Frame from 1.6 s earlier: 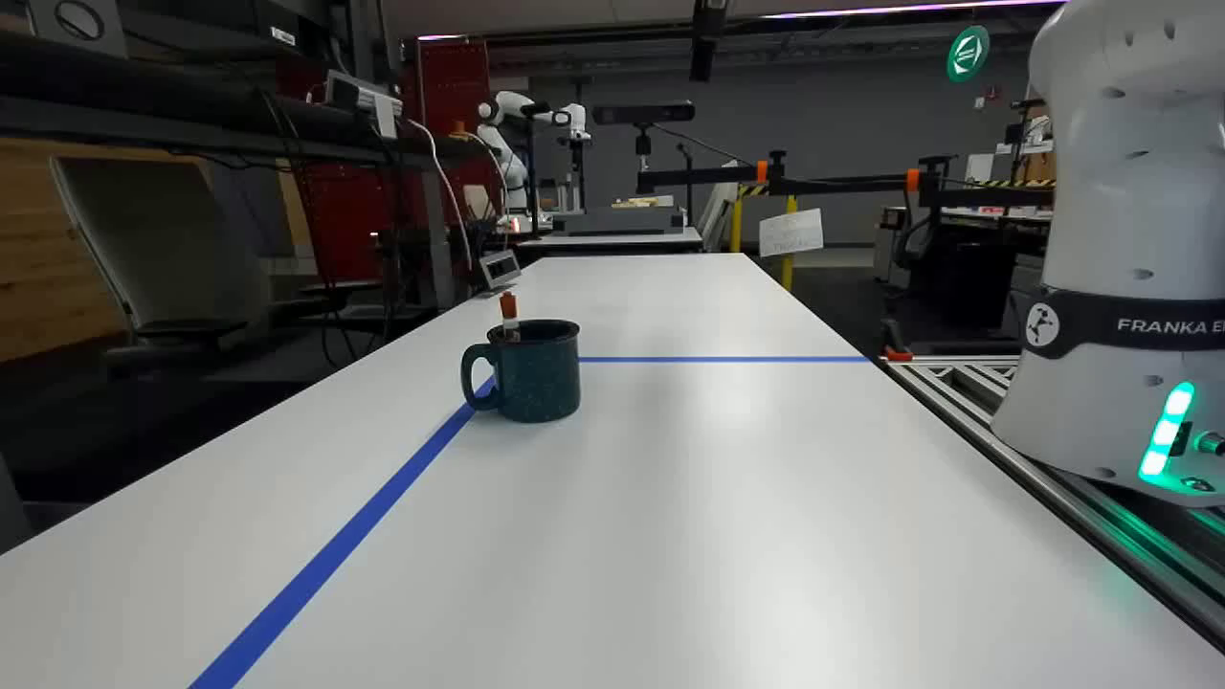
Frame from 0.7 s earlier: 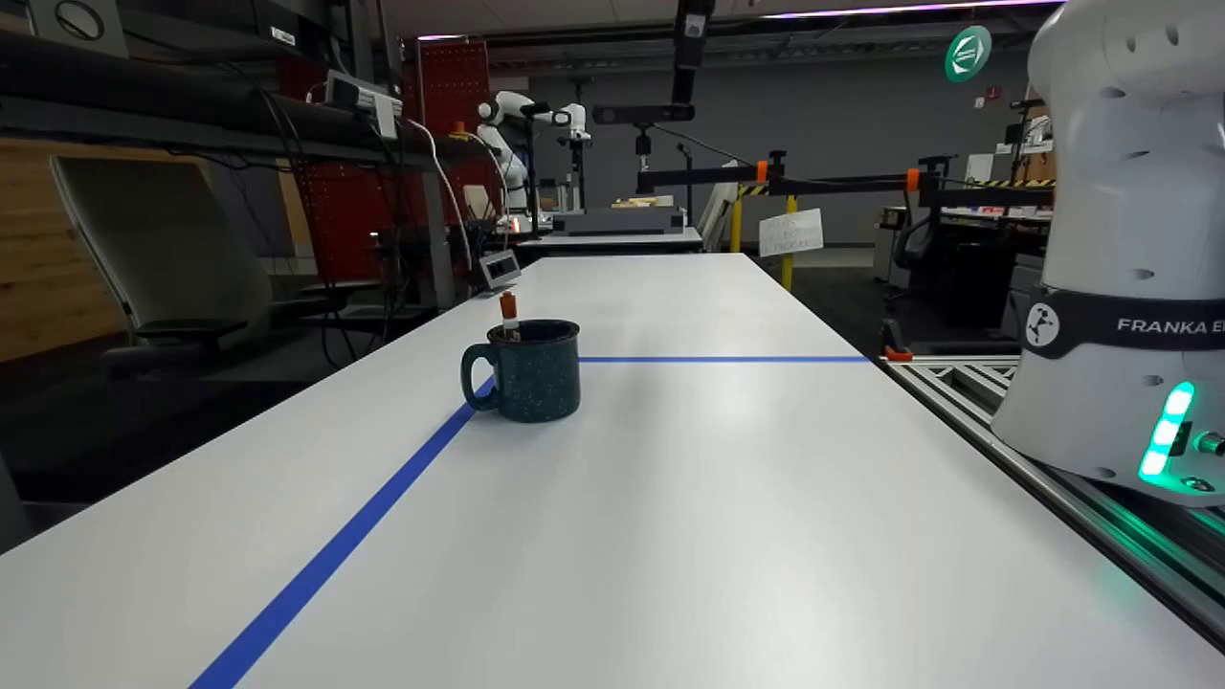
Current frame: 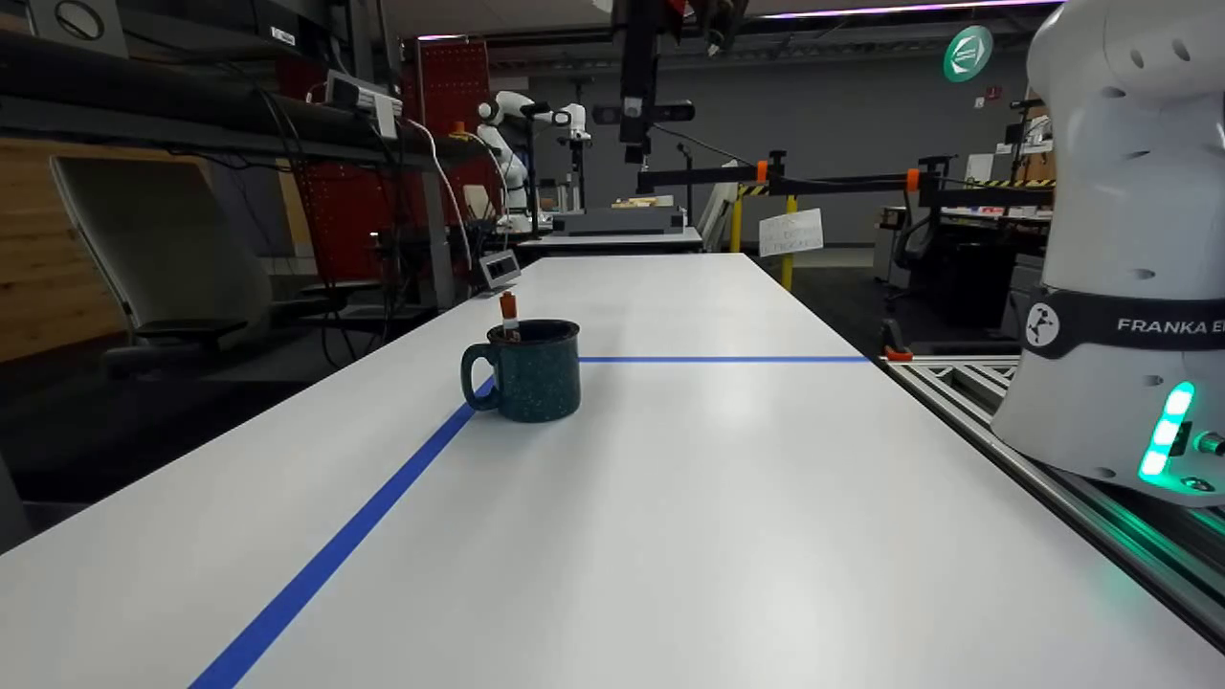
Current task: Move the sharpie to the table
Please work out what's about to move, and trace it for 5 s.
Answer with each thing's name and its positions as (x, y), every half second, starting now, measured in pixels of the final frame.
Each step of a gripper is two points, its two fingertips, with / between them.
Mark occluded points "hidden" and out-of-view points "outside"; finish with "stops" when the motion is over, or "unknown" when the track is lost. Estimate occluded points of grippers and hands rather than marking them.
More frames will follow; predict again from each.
brown-capped marker: (515, 352) (515, 352) (515, 352) (515, 352) (515, 352) (515, 352) (515, 352) (515, 352) (515, 352) (513, 351) (519, 320)
gripper: (634, 165)/(632, 147) (601, 204)/(594, 197) (567, 232)/(555, 233) (541, 247)/(525, 251) (530, 264)/(513, 271) (530, 279)/(513, 289) (517, 291)/(504, 299) (515, 299)/(501, 309) (511, 310)/(502, 316) (508, 313)/(503, 316) (501, 302)/(497, 305)

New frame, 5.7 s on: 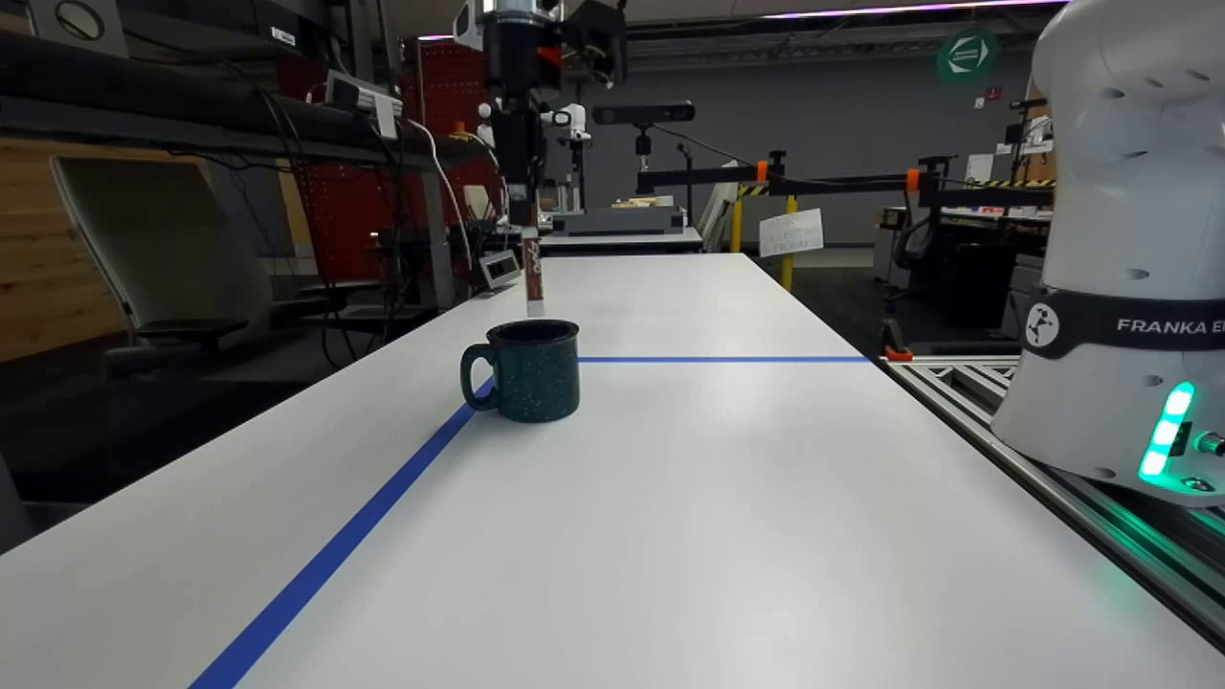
brown-capped marker: (530, 258) (573, 243) (612, 256) (622, 311) (626, 355) (623, 381) stops
gripper: (526, 227)/(522, 226) (574, 188)/(573, 187) (604, 215)/(606, 215) (616, 272)/(621, 275) (614, 318)/(622, 322) (612, 350)/(621, 355) (606, 352)/(616, 358) (597, 340)/(630, 360) (605, 290)/(645, 303) (606, 203)/(608, 197) (633, 188)/(607, 190)

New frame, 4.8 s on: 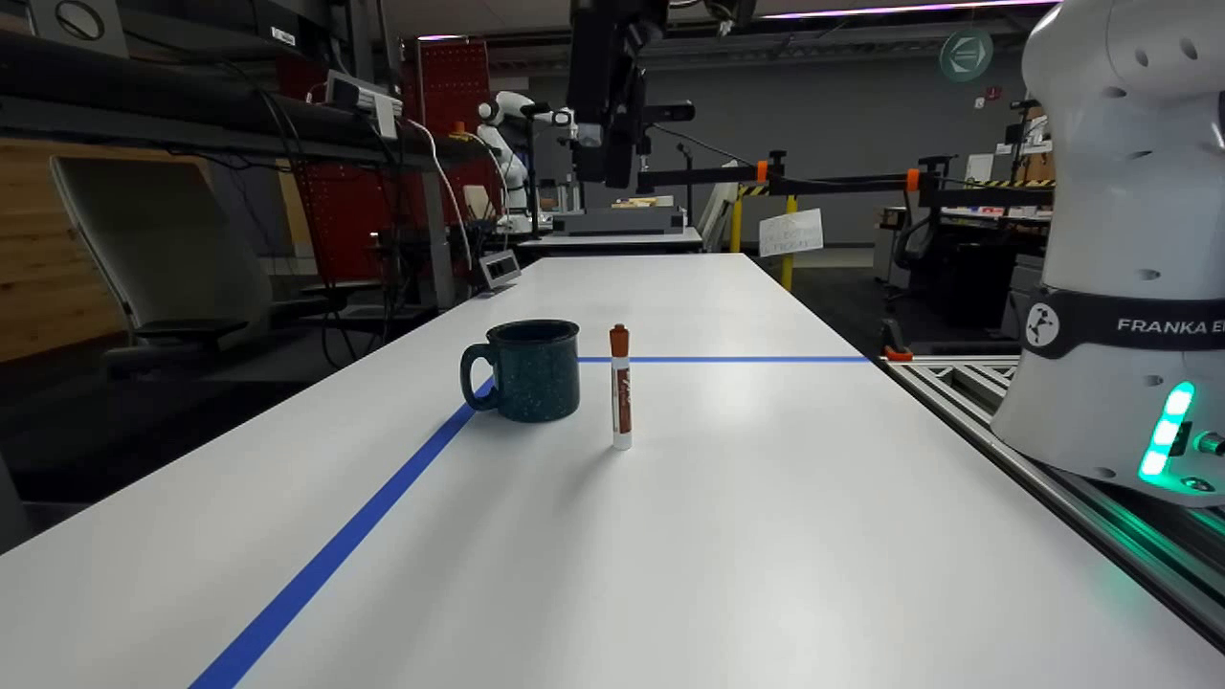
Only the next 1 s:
gripper: (615, 189)/(593, 185) (649, 189)/(625, 195) (650, 189)/(625, 195)

